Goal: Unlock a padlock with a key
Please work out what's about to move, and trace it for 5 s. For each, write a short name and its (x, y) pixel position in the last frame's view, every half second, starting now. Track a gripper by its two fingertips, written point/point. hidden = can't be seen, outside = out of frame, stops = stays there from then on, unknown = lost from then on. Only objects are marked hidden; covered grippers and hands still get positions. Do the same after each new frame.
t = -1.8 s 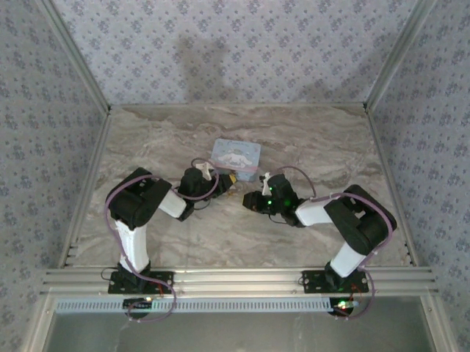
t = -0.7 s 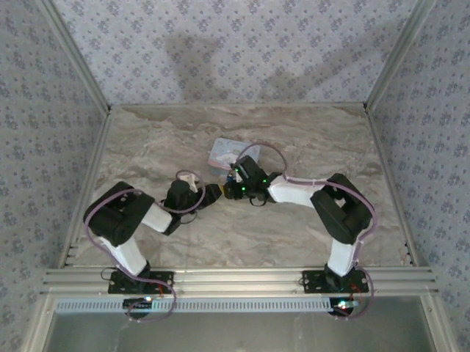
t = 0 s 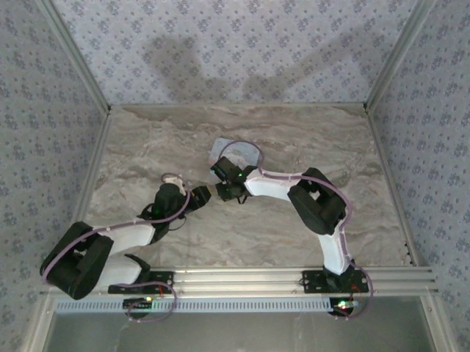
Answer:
robot's left gripper: (200, 194)/(209, 189) (195, 196)/(205, 190) (195, 187)/(210, 180) (217, 175)/(225, 173) (241, 174)/(247, 178) (248, 174)/(252, 178) (250, 170)/(254, 175) (252, 178)/(256, 185) (253, 182)/(255, 186) stops
robot's right gripper: (223, 192)/(228, 190) (227, 193)/(228, 193) (235, 178)/(236, 177) (244, 170)/(245, 170) (245, 172)/(246, 172) (249, 170)/(249, 170) (250, 168)/(250, 168) (251, 166)/(251, 166) (250, 168)/(250, 168) (249, 172)/(250, 172) (249, 176)/(250, 176)

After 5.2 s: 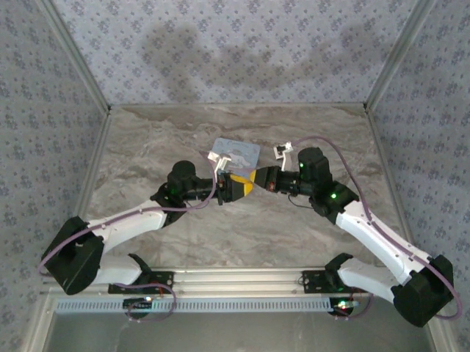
robot's right gripper: (249, 176)/(250, 176) (249, 176)/(249, 176) (249, 176)/(250, 176) (250, 175)/(251, 176) (251, 177)/(251, 177) (250, 182)/(255, 182) stops

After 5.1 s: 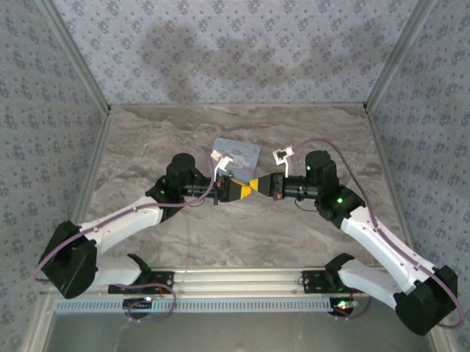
small silver key: (250, 188) (251, 188) (250, 188) (249, 188) (249, 188) (250, 188) (250, 189) (250, 193) (247, 197) (249, 194) (255, 170)
robot's left gripper: (250, 188)/(251, 189) (249, 191)/(250, 192) (247, 190)/(248, 191) (246, 189)/(248, 190) (246, 187)/(248, 190) (249, 190)/(250, 192) (250, 193)/(250, 193) (249, 198)/(249, 198) (248, 201)/(248, 201) (247, 200)/(247, 201) (226, 167)/(233, 171)
robot's right gripper: (251, 184)/(251, 184) (253, 187)/(254, 187) (253, 186)/(254, 186) (252, 186)/(252, 186) (253, 186)/(253, 186) (251, 186)/(252, 186) (252, 187)/(254, 186) (252, 190)/(255, 188) (248, 195)/(250, 193) (248, 194)/(249, 194) (260, 168)/(260, 168)

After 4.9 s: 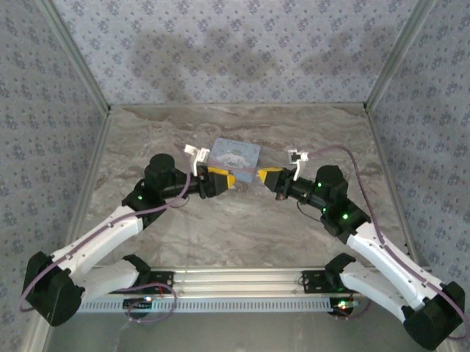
small silver key: (256, 172) (252, 160) (253, 159) (257, 164) (259, 174) (259, 185) (258, 188) (258, 188) (257, 189) (257, 181) (258, 181)
robot's left gripper: (227, 173)/(234, 177) (238, 160)/(246, 165) (249, 155)/(252, 159) (253, 158)/(253, 158) (256, 174)/(256, 174) (255, 184)/(255, 184) (255, 186)/(255, 186) (255, 186)/(255, 186) (254, 184)/(255, 187) (250, 180)/(251, 183) (251, 177)/(252, 181)
robot's right gripper: (260, 172)/(260, 172) (257, 159)/(257, 159) (256, 158)/(256, 158) (258, 159)/(261, 158) (267, 161)/(269, 159) (261, 181)/(262, 178) (259, 187)/(260, 184) (260, 187)/(260, 186) (258, 187)/(259, 187) (262, 179)/(262, 178) (259, 179)/(260, 179)

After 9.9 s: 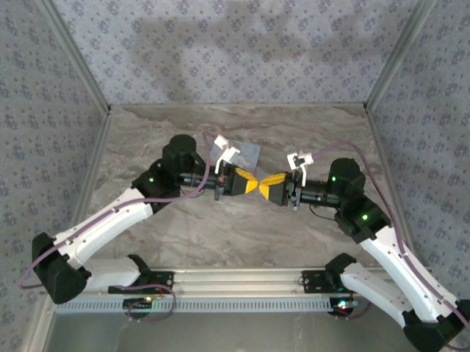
small blue padlock: hidden hidden hidden (231, 177) (231, 177) (232, 176) (234, 176) (235, 175) (236, 175) (236, 176) (241, 179)
robot's left gripper: (257, 183)/(257, 183) (255, 182)/(255, 182) (247, 174)/(251, 181) (217, 183)/(236, 188) (210, 187)/(230, 188) (218, 183)/(238, 187) (228, 176)/(246, 181) (240, 177)/(253, 181) (238, 175)/(248, 177) (239, 176)/(248, 177) (245, 181)/(252, 182)
robot's right gripper: (259, 188)/(261, 184) (261, 186)/(261, 186) (264, 184)/(264, 184) (260, 168)/(260, 167) (252, 132)/(253, 132) (247, 125)/(248, 125) (247, 132)/(247, 131) (245, 132)/(246, 132) (244, 132)/(245, 132) (243, 133)/(244, 133) (242, 135)/(242, 135)

